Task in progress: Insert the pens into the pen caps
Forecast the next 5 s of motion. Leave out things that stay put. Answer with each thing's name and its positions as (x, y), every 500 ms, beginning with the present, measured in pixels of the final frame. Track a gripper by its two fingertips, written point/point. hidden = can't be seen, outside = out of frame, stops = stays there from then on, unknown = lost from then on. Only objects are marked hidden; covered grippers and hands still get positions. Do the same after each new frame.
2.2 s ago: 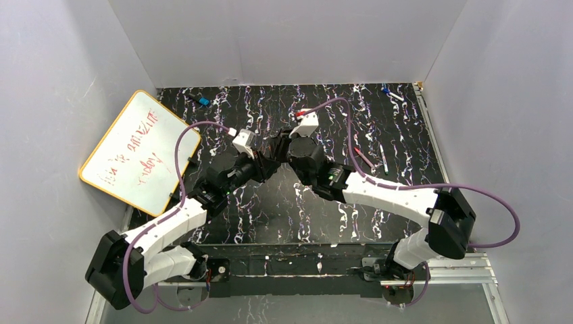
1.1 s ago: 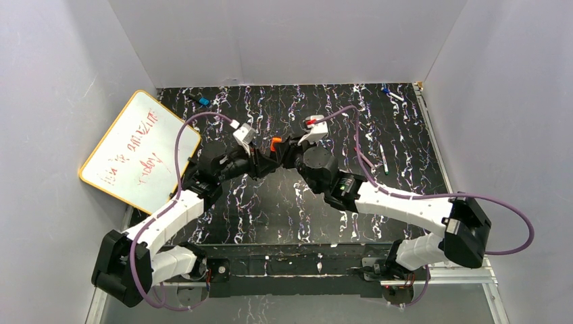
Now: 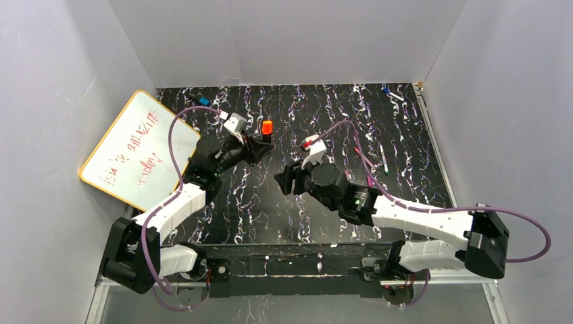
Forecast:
black highlighter with orange cap: (267, 134) (269, 134) (274, 140) (277, 145) stops
robot's left gripper: (272, 144)/(273, 144) (274, 142)/(275, 143) (280, 151)/(281, 152) stops
robot's right gripper: (275, 175)/(290, 169) (292, 176)/(314, 164) (292, 138)/(300, 124) (276, 137)/(279, 120) (270, 132)/(274, 119) (268, 134)/(270, 125) (267, 132)/(268, 129) (269, 139)/(269, 135) stops

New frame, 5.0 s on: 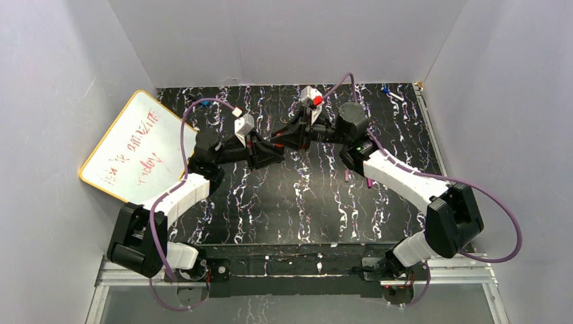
black highlighter with orange cap: (278, 149) (277, 149) (276, 148) (276, 148) (276, 148) (275, 147) (274, 145) (273, 144) (271, 147) (260, 144) hidden
robot's left gripper: (284, 153)/(284, 155) (283, 153)/(283, 155) (283, 153)/(283, 155) (282, 151)/(282, 153) (282, 151)/(282, 153) (281, 151)/(281, 153) (280, 146)/(280, 149) (277, 147)/(277, 150) (276, 149)/(276, 151) (262, 149)/(263, 150) (238, 165)/(240, 165)
robot's right gripper: (270, 142)/(271, 138) (270, 143)/(271, 138) (269, 143)/(270, 139) (268, 142)/(269, 138) (268, 143)/(269, 138) (267, 142)/(268, 138) (267, 140)/(268, 135) (265, 144)/(266, 138) (265, 151)/(267, 139) (272, 145)/(290, 125) (301, 135)/(328, 131)

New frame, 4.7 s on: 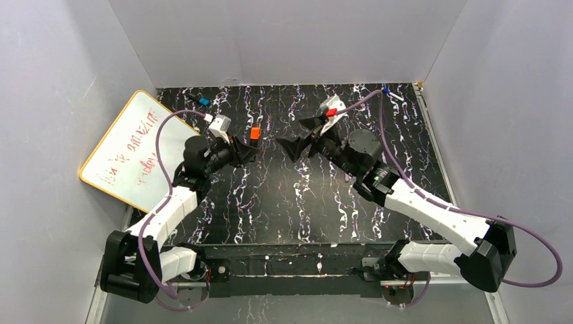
black highlighter with orange cap: (254, 141) hidden (242, 180) stops
slim pink pen: hidden (364, 158) (364, 158) (364, 158) (364, 158) (364, 158) (363, 159) (360, 151) (341, 126) (299, 143) (294, 146)
robot's left gripper: (256, 148)/(258, 148) (237, 172)/(239, 172) (235, 181)/(237, 181) (235, 177)/(245, 177) (237, 176)/(246, 176) (237, 173)/(247, 172) (237, 172)/(246, 172) (243, 170)/(252, 170) (277, 164)/(282, 164) (291, 152)/(292, 152) (292, 153)/(293, 152)
robot's right gripper: (278, 136)/(299, 120) (311, 135)/(337, 133) (342, 150)/(363, 153) (356, 150)/(368, 151) (357, 153)/(368, 154) (359, 155)/(366, 155) (359, 155)/(364, 155) (358, 153)/(360, 153) (326, 120)/(329, 120) (294, 140)/(296, 139) (290, 141)/(293, 140)

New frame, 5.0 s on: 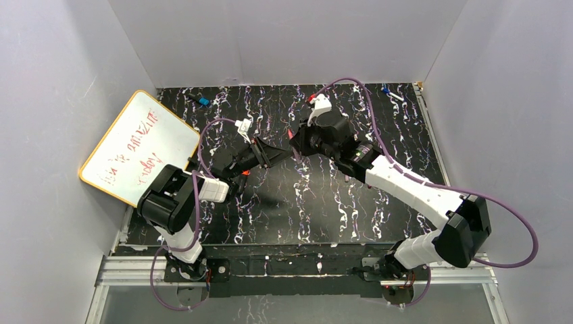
slim pink pen: (294, 146) (292, 145) (292, 144) (291, 149) (278, 153) (266, 158) (265, 163) stops
robot's left gripper: (292, 153)/(293, 152) (296, 152)/(297, 152) (299, 150)/(299, 150) (298, 155)/(298, 155) (279, 153)/(280, 154) (267, 166)/(268, 167) (266, 170)/(267, 171) stops
robot's right gripper: (290, 140)/(293, 140) (288, 140)/(291, 139) (289, 139)/(292, 139) (291, 132)/(316, 129) (336, 151)/(353, 154) (339, 169)/(352, 171) (347, 157)/(352, 174) (334, 157)/(343, 172) (326, 161)/(340, 170) (326, 166)/(341, 174) (327, 169)/(342, 178)

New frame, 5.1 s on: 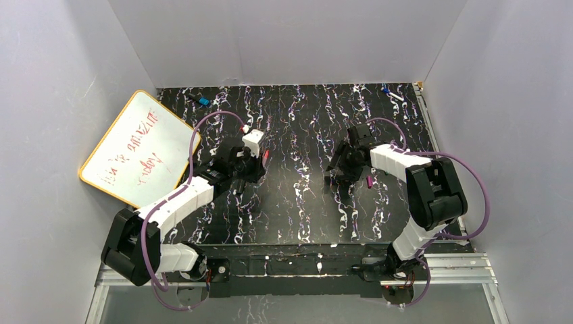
robot's right gripper: (327, 169)/(342, 178) (332, 168)/(347, 178) (336, 171)/(351, 181) (346, 169)/(361, 180) (352, 169)/(367, 180) (356, 167)/(371, 180) (358, 165)/(373, 180) (358, 161)/(373, 175) (362, 153)/(376, 168) (367, 150)/(379, 167) (375, 157)/(374, 176)

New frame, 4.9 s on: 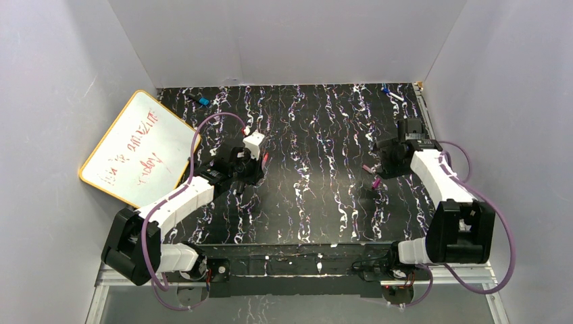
slim pink pen: (262, 165) (262, 164) (262, 163) (262, 163) (261, 163) (261, 163) (265, 164) (275, 169) (278, 170) (278, 168) (275, 166)
pale pink pen cap: (368, 169) (368, 169) (368, 168) (367, 167) (366, 166) (362, 161) (346, 147) (309, 135) (288, 138) (284, 149) (284, 149)
robot's left gripper: (263, 174)/(264, 174) (263, 173)/(264, 174) (263, 173)/(264, 173) (263, 173)/(264, 173) (262, 173)/(263, 174) (261, 173)/(262, 174) (261, 173)/(262, 173) (269, 174)/(270, 175) (280, 178)/(281, 178) stops
robot's right gripper: (374, 151)/(379, 172) (374, 163)/(372, 178) (374, 165)/(372, 174) (374, 167)/(373, 175) (373, 167)/(372, 172) (372, 168)/(372, 170) (369, 161)/(369, 164) (339, 135)/(341, 138) (298, 122)/(301, 123) (284, 134)/(287, 134) (284, 139)/(288, 139)

